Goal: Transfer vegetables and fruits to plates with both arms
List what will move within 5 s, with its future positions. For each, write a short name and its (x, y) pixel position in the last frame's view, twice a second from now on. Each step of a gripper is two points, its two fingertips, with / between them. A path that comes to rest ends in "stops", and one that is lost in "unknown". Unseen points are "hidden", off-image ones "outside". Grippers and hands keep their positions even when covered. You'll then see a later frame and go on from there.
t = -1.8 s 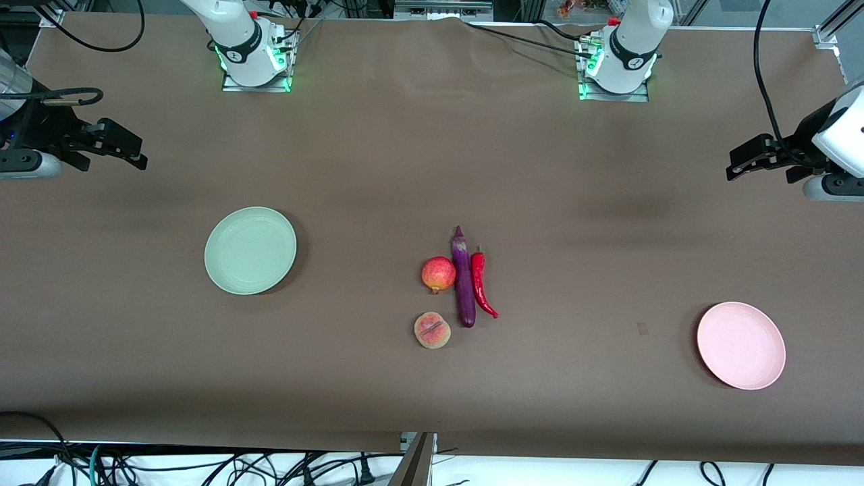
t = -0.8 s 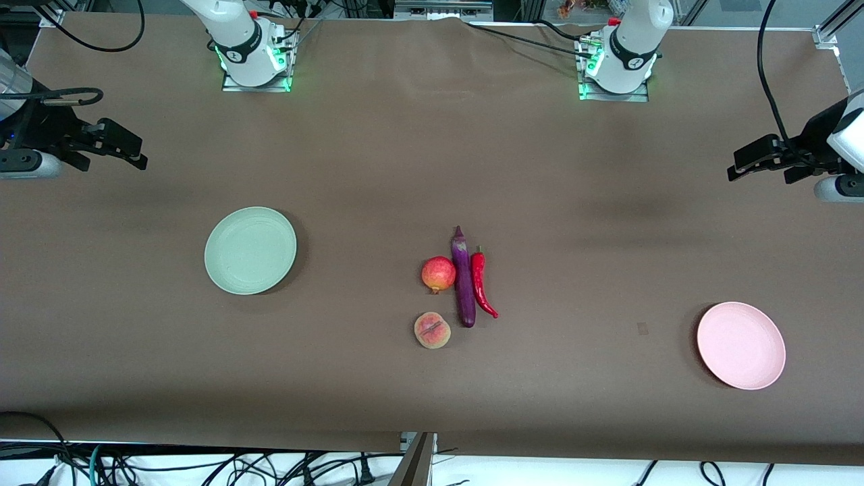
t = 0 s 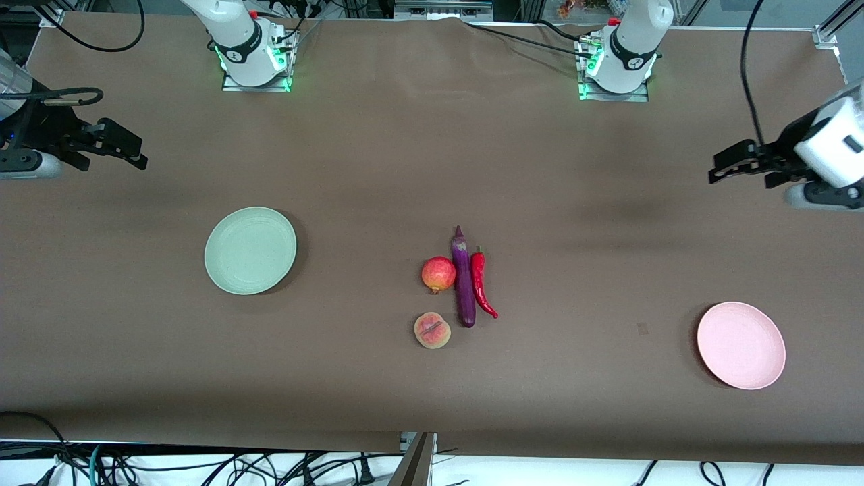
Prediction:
red chili pepper: (481, 283) (481, 283) (481, 283) (481, 283) (481, 283) (481, 283) (481, 283) (483, 283) (486, 283) (489, 282) (506, 290)
robot's left gripper: (709, 180)/(761, 183) (643, 212)/(692, 220) (570, 254)/(615, 261) (515, 277)/(555, 281) (495, 281)/(532, 286) (483, 282)/(518, 287) (471, 278)/(506, 283) (474, 282)/(509, 286) (481, 286)/(516, 289) (484, 285)/(511, 288) (495, 288)/(503, 289)
robot's right gripper: (90, 166)/(143, 165) (90, 166)/(142, 165) (89, 166)/(142, 165) (89, 166)/(142, 165) (91, 166)/(144, 165) (98, 171)/(152, 168) (112, 172)/(167, 166) (112, 172)/(167, 166) (120, 171)/(175, 165) (110, 172)/(166, 167) (114, 178)/(169, 174)

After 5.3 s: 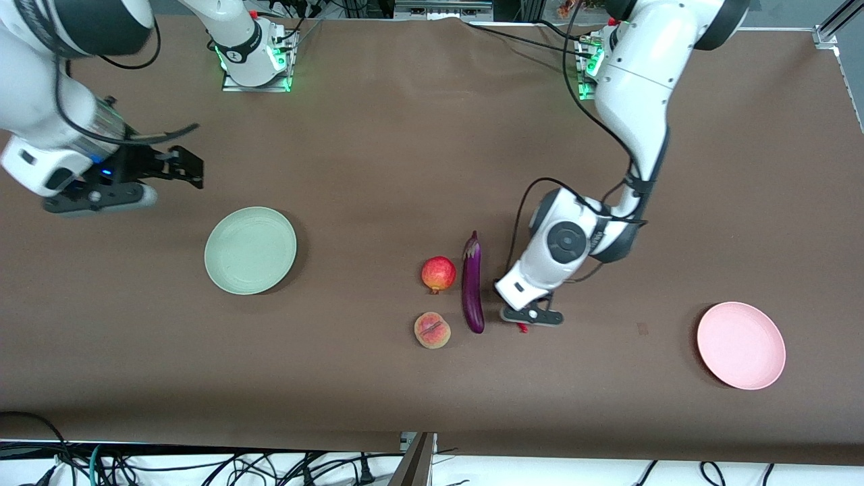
red chili pepper: (520, 297) (594, 314) (659, 315) (712, 316) (718, 325) (723, 334) stops
red pomegranate: (439, 274) (439, 274) (439, 274) (438, 274) (436, 275) (433, 276) (393, 275) (306, 265) (273, 252) hidden (267, 261)
robot's left gripper: (509, 296)/(517, 297) (585, 313)/(594, 315) (673, 317)/(682, 321) (706, 311)/(715, 315) (721, 325)/(730, 329) (722, 329)/(743, 337) (713, 330)/(751, 344) (646, 322)/(678, 342) (558, 307)/(589, 324) (491, 291)/(524, 304) (468, 280)/(501, 290)
robot's right gripper: (144, 190)/(196, 184) (215, 231)/(259, 223) (359, 252)/(396, 257) (404, 265)/(439, 273) (411, 276)/(445, 287) (419, 273)/(450, 284) (384, 284)/(415, 291) (277, 275)/(312, 275) (239, 259)/(277, 260) (275, 259)/(315, 264) (367, 301)/(401, 311)

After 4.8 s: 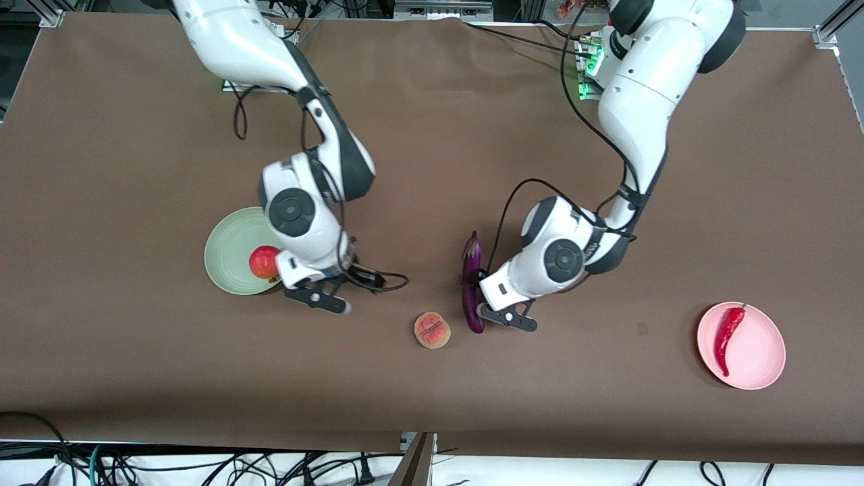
purple eggplant: (473, 283) (479, 277) (502, 283) (576, 297) (675, 311) (742, 322) (727, 322) (716, 322) stops
pink-yellow peach: (432, 329) (432, 329) (432, 329) (433, 331) (434, 333) (416, 329) (350, 309) (250, 273) (237, 273) (232, 247) (230, 241)
robot's left gripper: (477, 285)/(510, 296) (465, 277)/(497, 286) (484, 286)/(499, 290) (579, 306)/(594, 309) (679, 315)/(696, 319) (732, 326)/(750, 331) (714, 330)/(731, 335) (703, 327)/(719, 331) (702, 329)/(726, 338) (708, 332)/(747, 345) (708, 322)/(747, 337)
robot's right gripper: (336, 279)/(372, 290) (387, 317)/(419, 328) (408, 324)/(439, 334) (418, 324)/(448, 332) (421, 327)/(447, 332) (417, 330)/(443, 335) (361, 316)/(391, 318) (227, 272)/(257, 266) (214, 263)/(248, 255) (226, 255)/(263, 252) (171, 188)/(217, 184)

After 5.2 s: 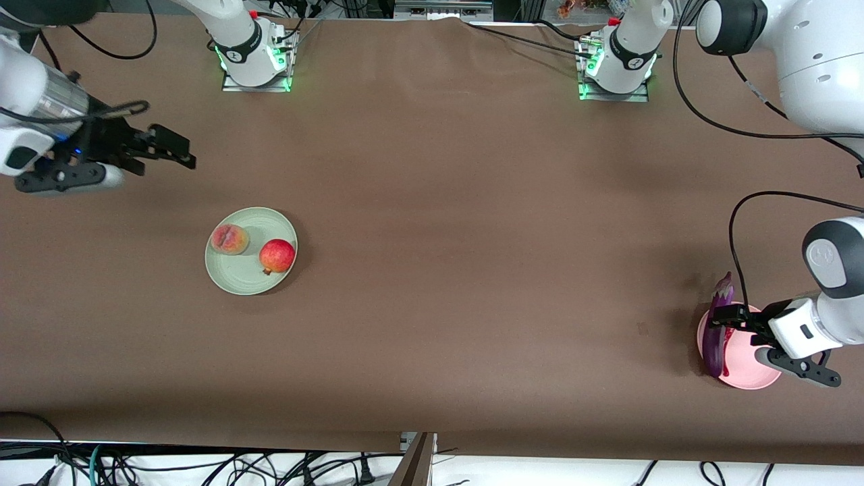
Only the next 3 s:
robot's left gripper: (712, 323)/(752, 339) (705, 318)/(745, 330) (728, 288)/(782, 299) (780, 230)/(841, 237) (752, 184)/(808, 184) (747, 182)/(801, 182) (746, 183)/(801, 183)
robot's right gripper: (145, 170)/(192, 164) (123, 157)/(175, 151) (112, 152)/(167, 147) (108, 157)/(164, 152) (94, 158)/(152, 154) stops

